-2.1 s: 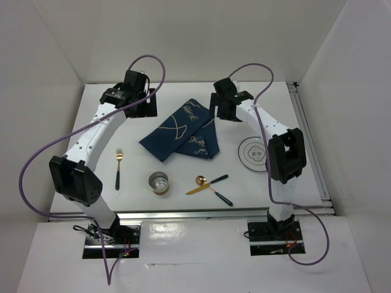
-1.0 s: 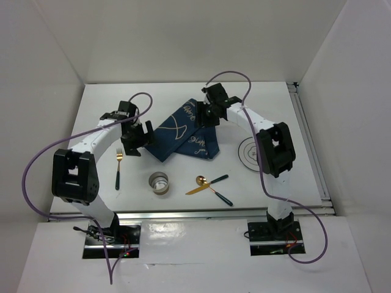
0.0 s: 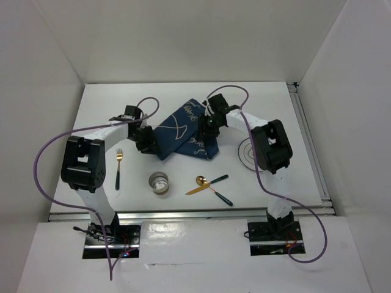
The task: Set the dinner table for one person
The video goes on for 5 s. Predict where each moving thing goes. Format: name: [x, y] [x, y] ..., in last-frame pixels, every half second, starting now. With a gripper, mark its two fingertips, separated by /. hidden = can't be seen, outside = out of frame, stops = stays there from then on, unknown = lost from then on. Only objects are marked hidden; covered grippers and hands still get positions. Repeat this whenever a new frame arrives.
navy cloth placemat: [183, 131] [185, 129] [185, 129] [185, 128] [186, 128] [188, 127] [189, 125] [187, 120] [189, 126] stops
robot's left gripper: [156, 153]/[160, 151] [160, 130]/[160, 130] [159, 123]/[162, 121] [152, 141]/[163, 133] [157, 149]/[170, 141] [164, 149]/[168, 146] [171, 132]/[171, 132] [151, 131]/[151, 125] [148, 106]/[152, 99] [169, 143]/[185, 146] [165, 153]/[179, 162]
robot's right gripper: [197, 139]/[203, 139] [201, 137]/[201, 137] [203, 132]/[203, 132] [202, 133]/[202, 133] [197, 130]/[208, 129] [197, 136]/[207, 135] [204, 131]/[204, 131] [213, 109]/[213, 109] [215, 127]/[215, 127] [216, 126]/[216, 126] [219, 131]/[219, 131]

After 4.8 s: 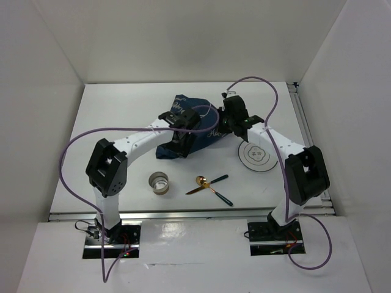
navy cloth placemat: [189, 126] [189, 126] [189, 126] [190, 127] [194, 124] [199, 124] [200, 126] [200, 126] [200, 126] [194, 94] [190, 117]
robot's left gripper: [165, 149]/[181, 156] [165, 154]/[178, 163] [167, 150]/[178, 157] [172, 147]/[172, 147] [160, 105]/[160, 105] [166, 120]/[173, 121] [182, 145]/[199, 154] [179, 146]/[192, 154] [186, 149]/[186, 149] [165, 88]/[165, 88] [145, 124]/[145, 124]
robot's right gripper: [217, 127]/[217, 127] [221, 131]/[221, 131] [222, 131]/[222, 131] [222, 130]/[222, 130] [225, 115]/[225, 115] [226, 115]/[226, 115] [228, 120]/[228, 120] [227, 120]/[227, 120] [228, 120]/[228, 120] [232, 94]/[232, 94] [235, 108]/[235, 108]

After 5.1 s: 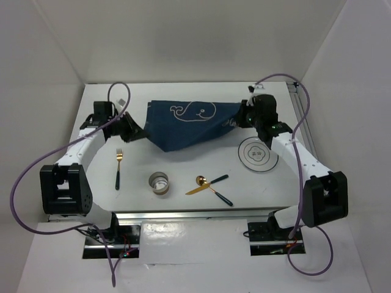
navy cloth placemat: [189, 123] [191, 133] [192, 139] [187, 136] [185, 136] [186, 138] stops
metal cup: [159, 183] [159, 183] [159, 183] [159, 183] [159, 183] [159, 183] [159, 183] [158, 181] [156, 173] [200, 120] [216, 114]
robot's left gripper: [147, 134]/[147, 134] [143, 130]/[144, 129] [158, 150]/[158, 150] [149, 148]/[149, 148] [149, 149]/[149, 149] [150, 152]/[150, 152] [138, 140]/[149, 135] [118, 123]/[131, 117] [116, 126]/[129, 120] [118, 129]/[130, 123] [119, 142]/[132, 135]
robot's right gripper: [234, 117]/[236, 117] [237, 121]/[237, 121] [225, 146]/[225, 146] [217, 145]/[217, 145] [218, 145]/[218, 145] [220, 146]/[220, 146] [214, 126]/[224, 127] [158, 175]/[172, 167] [163, 172]/[163, 172] [208, 118]/[208, 118] [230, 110]/[230, 110]

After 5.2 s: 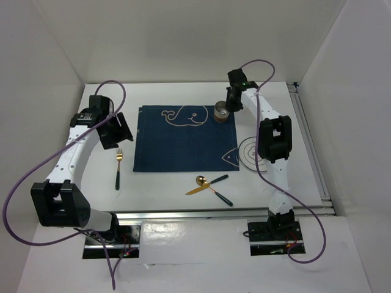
gold fork with green handle: [119, 168] [119, 168] [117, 169] [119, 160] [138, 137] [153, 143] stops
white patterned plate: [258, 154] [258, 154] [258, 154] [258, 154] [258, 154] [258, 154] [258, 154] [258, 153] [259, 146] [238, 139] [199, 139]
robot's left gripper: [117, 146]/[132, 139] [105, 174]/[123, 162] [110, 185]/[124, 174] [117, 173]/[118, 172] [145, 149]/[147, 148] [151, 153]/[153, 153] [142, 147]/[159, 147] [143, 126]/[162, 123] [148, 124]/[167, 122] [147, 122]/[167, 122] [145, 119]/[165, 118]
robot's right gripper: [229, 111]/[231, 111] [221, 103]/[239, 105] [227, 92]/[246, 96] [229, 101]/[248, 105] [251, 140]/[267, 150] [260, 157]/[269, 175] [258, 167]/[265, 184] [255, 163]/[258, 175] [266, 164]/[266, 164] [262, 145]/[262, 145] [211, 141]/[211, 141]

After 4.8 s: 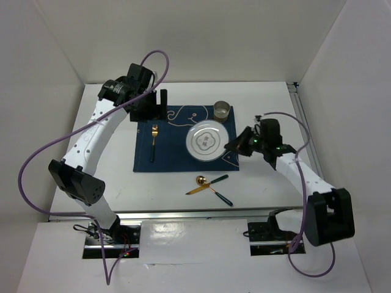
white patterned plate: [207, 140] [187, 138] stops
robot's left gripper: [147, 121]/[167, 120] [141, 117]/[163, 115] [140, 118]/[162, 116] [139, 123]/[161, 122] stops
robot's right gripper: [226, 146]/[226, 146] [205, 142]/[205, 142] [201, 142]/[201, 142] [197, 133]/[209, 141] [211, 176]/[225, 178] [213, 184]/[223, 187] [212, 186]/[223, 181] [211, 192]/[220, 186] [205, 192]/[212, 186] [192, 187]/[199, 182] [211, 184]/[218, 172]

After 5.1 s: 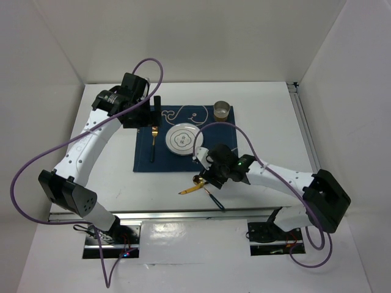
gold knife with green handle: [200, 185] [200, 185] [200, 185] [200, 180] [200, 175] [197, 160] [202, 148] [219, 142] [216, 144] [213, 144] [212, 144]
gold spoon with green handle: [208, 192] [208, 192] [208, 192] [206, 189] [203, 186] stops
robot's right gripper: [212, 182]/[219, 169] [210, 179]/[213, 167] [210, 182]/[212, 172] [210, 178]/[211, 173] [210, 176]/[211, 173] [210, 164]/[211, 161] [211, 161]/[213, 160] [219, 151]/[222, 152] [214, 156]/[217, 157] [210, 154]/[213, 154] [211, 152]/[219, 153]

